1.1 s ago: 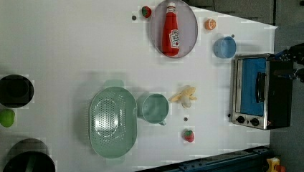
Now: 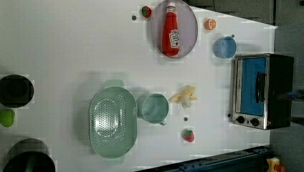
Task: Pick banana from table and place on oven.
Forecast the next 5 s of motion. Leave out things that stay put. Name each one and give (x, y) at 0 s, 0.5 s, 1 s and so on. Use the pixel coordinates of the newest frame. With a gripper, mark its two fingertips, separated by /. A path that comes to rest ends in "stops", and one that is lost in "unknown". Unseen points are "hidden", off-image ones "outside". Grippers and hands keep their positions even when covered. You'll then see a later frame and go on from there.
peeled toy banana: (185, 96) (185, 96) (185, 96) (186, 95) (191, 90) (195, 85) (233, 81) (288, 77) (298, 81) (298, 87) (293, 91)
black robot gripper: (276, 97)/(289, 119) (223, 93)/(236, 111) (203, 85)/(215, 100) (180, 95)/(193, 108) (184, 92)/(193, 102) (187, 90)/(192, 96) (226, 85)/(229, 91) (284, 80)/(287, 87) (294, 84)/(297, 90) (292, 91)/(295, 96) (286, 95)/(291, 100)

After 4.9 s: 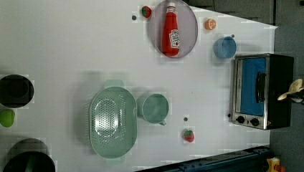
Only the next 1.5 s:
peeled toy banana: (294, 91) (290, 92) (287, 93) (285, 94)

